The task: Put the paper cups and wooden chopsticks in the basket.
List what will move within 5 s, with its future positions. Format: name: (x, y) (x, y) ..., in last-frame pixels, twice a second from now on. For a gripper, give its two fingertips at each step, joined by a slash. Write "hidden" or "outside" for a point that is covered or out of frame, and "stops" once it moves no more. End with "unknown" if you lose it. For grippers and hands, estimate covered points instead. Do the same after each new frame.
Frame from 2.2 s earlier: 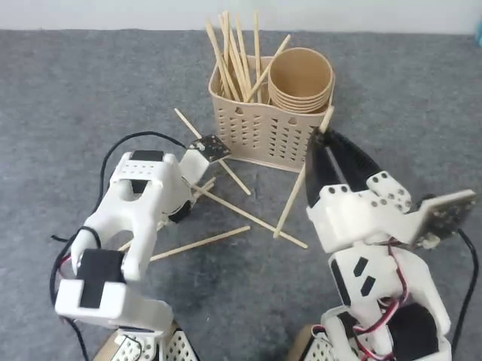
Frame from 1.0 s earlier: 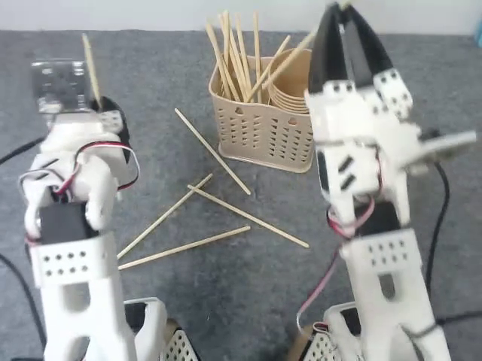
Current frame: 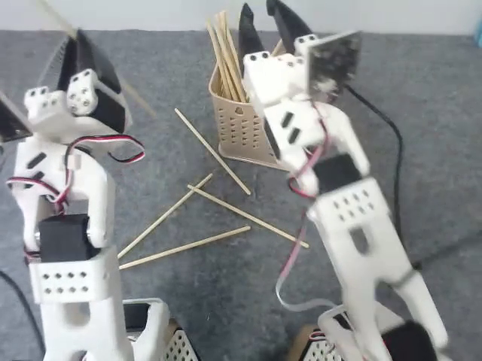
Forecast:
wooden chopstick: (98, 58) (141, 18) (210, 36) (241, 69) (263, 105) stops
wooden chopstick: (182, 248) (182, 248) (182, 248) (182, 248) (182, 248) (182, 248) (182, 248) (182, 248) (182, 248) (180, 243) (180, 207)
left gripper: (70, 35)/(79, 31) (113, 0)/(122, 0) (185, 0)/(194, 0) (188, 3)/(211, 2) (135, 27)/(185, 21) (66, 113)/(112, 100) (33, 179)/(66, 165) (0, 206)/(18, 188) (0, 222)/(0, 202) (0, 221)/(1, 201) (11, 210)/(19, 198)
right gripper: (246, 4)/(271, 0) (342, 67)/(366, 60) (344, 132)/(366, 126) (333, 159)/(353, 153) (311, 167)/(330, 163) (278, 191)/(295, 185) (253, 207)/(271, 199) (217, 233)/(228, 219) (206, 248)/(212, 234) (207, 243)/(210, 236) (211, 224)/(216, 217)

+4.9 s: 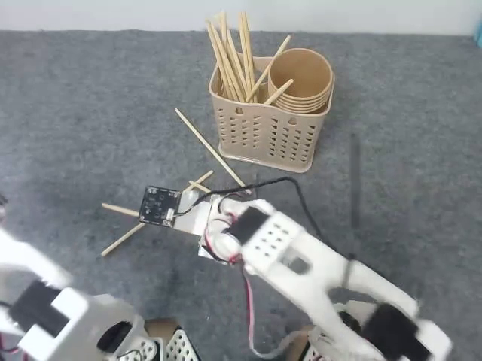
wooden chopstick: (246, 65) (246, 65) (246, 65) (246, 65) (246, 65) (246, 65) (246, 65) (246, 60) (246, 55) (246, 57) (246, 65)
wooden chopstick: (176, 224) (194, 138) (237, 140) (246, 140) (246, 140) (262, 126) (288, 102) (275, 80) (252, 58) (239, 55) (233, 66)
wooden chopstick: (157, 214) (157, 215) (157, 215) (157, 215) (155, 216) (142, 197) (120, 164) (99, 155) (78, 152) (75, 139) (84, 119)
left gripper: (0, 217)/(3, 199) (53, 184)/(81, 194) (134, 183)/(158, 197) (163, 192)/(181, 207) (168, 200)/(177, 208) (154, 181)/(159, 185) (127, 145)/(134, 146) (100, 137)/(107, 136) (71, 136)/(79, 134) (65, 126)/(74, 123) (74, 111)/(83, 106)
right gripper: (207, 235)/(211, 229) (227, 178)/(236, 172) (254, 181)/(263, 177) (260, 182)/(269, 178) (260, 182)/(269, 178) (262, 167)/(272, 164) (265, 142)/(276, 139) (254, 100)/(265, 97) (239, 53)/(250, 50) (241, 30)/(250, 28) (254, 23)/(261, 22)

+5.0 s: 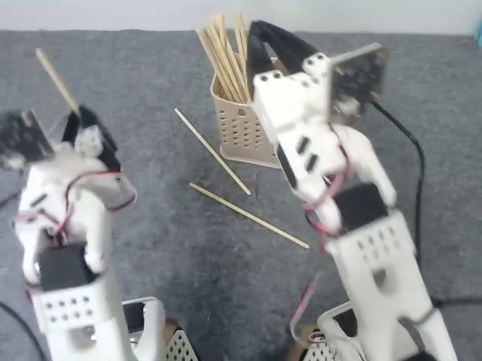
wooden chopstick: (84, 119) (153, 50) (228, 46) (253, 76) (257, 90) stops
wooden chopstick: (212, 151) (212, 151) (212, 151) (212, 151) (212, 151) (212, 151) (212, 151) (208, 159) (197, 165) (178, 153) (144, 148)
wooden chopstick: (249, 216) (249, 216) (249, 216) (249, 216) (249, 216) (249, 216) (249, 216) (244, 223) (236, 234) stops
left gripper: (74, 111)/(83, 106) (139, 27)/(149, 23) (214, 2)/(223, 1) (211, 3)/(245, 4) (190, 34)/(232, 34) (170, 84)/(206, 81) (158, 126)/(187, 120) (175, 131)/(191, 125) (180, 123)/(186, 122) (162, 107)/(168, 106) (130, 92)/(137, 90)
right gripper: (254, 23)/(261, 22) (317, 105)/(324, 105) (323, 159)/(329, 159) (318, 174)/(324, 174) (306, 185)/(311, 184) (288, 197)/(293, 195) (273, 209)/(277, 205) (268, 214)/(272, 210) (267, 214)/(272, 210) (263, 223)/(269, 215) (251, 248)/(263, 228)

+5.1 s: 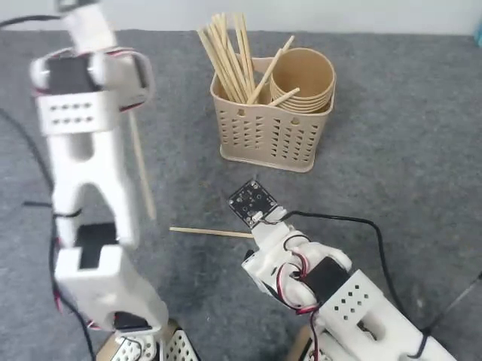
wooden chopstick: (137, 147) (91, 171) (78, 203) (76, 207) (70, 204) (63, 202) hidden hidden (50, 166) (102, 94) (174, 49)
wooden chopstick: (236, 234) (236, 234) (236, 234) (236, 238) (236, 143) (235, 47) (251, 14) (249, 40) (240, 66) stops
left gripper: (123, 89)/(130, 87) (78, 120)/(85, 119) (59, 153)/(66, 150) (60, 158)/(68, 156) (52, 153)/(59, 150) (44, 147)/(51, 144) (23, 150)/(31, 147) (20, 153)/(28, 150) (15, 123)/(24, 119) (68, 37)/(77, 35) (150, 0)/(159, 0)
right gripper: (249, 253)/(261, 230) (238, 250)/(251, 228) (232, 245)/(242, 226) (230, 240)/(234, 234) (229, 162)/(236, 159) (227, 84)/(238, 83) (248, 2)/(258, 2) (251, 0)/(258, 0) (269, 12)/(275, 12) (332, 79)/(338, 79) (357, 139)/(363, 140)

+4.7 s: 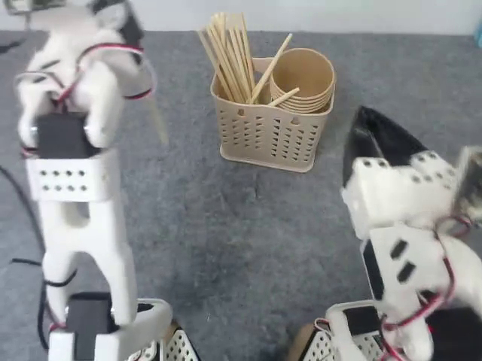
wooden chopstick: (134, 64) (201, 39) (225, 47) (236, 61) stops
left gripper: (105, 0)/(114, 0) (179, 0)/(189, 0) (209, 0)/(230, 0) (213, 12)/(247, 11) (157, 72)/(193, 69) (100, 132)/(139, 126) (131, 170)/(151, 167) (136, 196)/(145, 195) (136, 216)/(142, 215) (147, 229)/(154, 228) (148, 229)/(154, 228)
right gripper: (361, 108)/(367, 108) (354, 160)/(360, 161) (352, 176)/(358, 176) (350, 185)/(355, 185) (341, 207)/(346, 207) (331, 229)/(337, 228) (343, 246)/(348, 246) (347, 254)/(352, 253) stops

